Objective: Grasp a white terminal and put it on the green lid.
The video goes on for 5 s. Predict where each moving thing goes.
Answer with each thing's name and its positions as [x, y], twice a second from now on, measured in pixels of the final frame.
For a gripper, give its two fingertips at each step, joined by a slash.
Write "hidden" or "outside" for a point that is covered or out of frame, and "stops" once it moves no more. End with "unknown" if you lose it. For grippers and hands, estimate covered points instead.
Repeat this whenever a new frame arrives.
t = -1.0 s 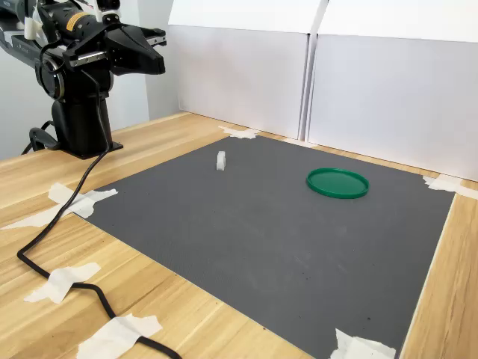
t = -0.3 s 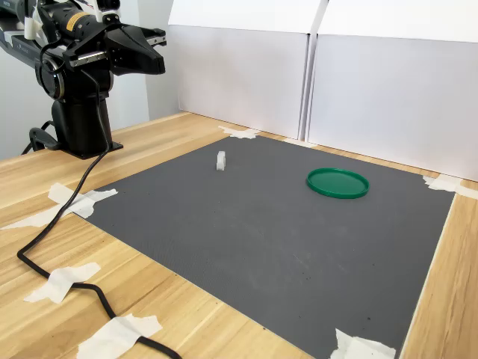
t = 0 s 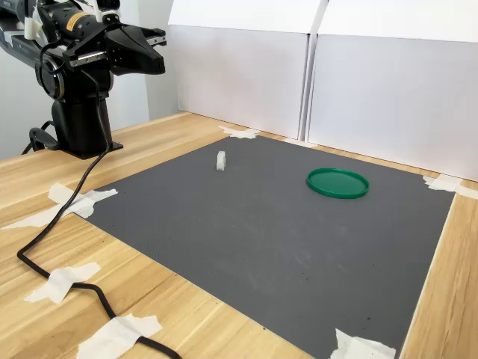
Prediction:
gripper: [161, 70]/[161, 70] [161, 70]/[161, 70] [165, 91]/[165, 91] [178, 62]/[178, 62] [160, 81]/[160, 81] [175, 93]/[166, 98] [186, 100]/[165, 117] [194, 113]/[174, 131] [200, 145]/[181, 169] [206, 120]/[188, 140] [217, 112]/[209, 128]

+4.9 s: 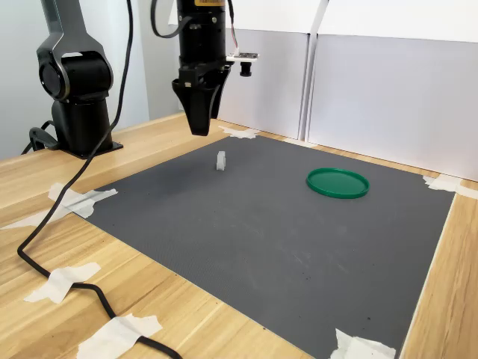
white terminal: [221, 161] [221, 161] [221, 161] [221, 161] [221, 161] [221, 161] hidden [335, 174] [338, 174] stops
gripper: [212, 115]/[201, 133] [220, 110]/[215, 125] [221, 132]/[216, 150] [220, 146]/[214, 166] [218, 151]/[214, 166] [219, 154]/[215, 163] [263, 127]/[262, 134] [317, 153]/[320, 162] [329, 168]/[332, 178] [328, 162]/[334, 184] [359, 67]/[362, 71]

